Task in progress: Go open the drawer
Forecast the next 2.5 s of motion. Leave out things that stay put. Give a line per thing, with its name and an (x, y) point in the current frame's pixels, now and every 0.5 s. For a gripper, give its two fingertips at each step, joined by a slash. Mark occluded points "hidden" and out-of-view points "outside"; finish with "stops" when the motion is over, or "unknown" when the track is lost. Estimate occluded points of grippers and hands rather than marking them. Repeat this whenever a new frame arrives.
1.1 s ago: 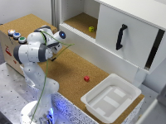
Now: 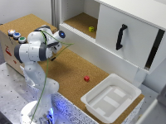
wooden drawer: (33, 45) (33, 45) (33, 45) (34, 46) (36, 47) (39, 49)
gripper: (50, 49)/(46, 43) (49, 47)/(47, 45) (49, 47)/(47, 45) (50, 48)/(49, 46) (52, 49)/(51, 47) (55, 51)/(54, 49)

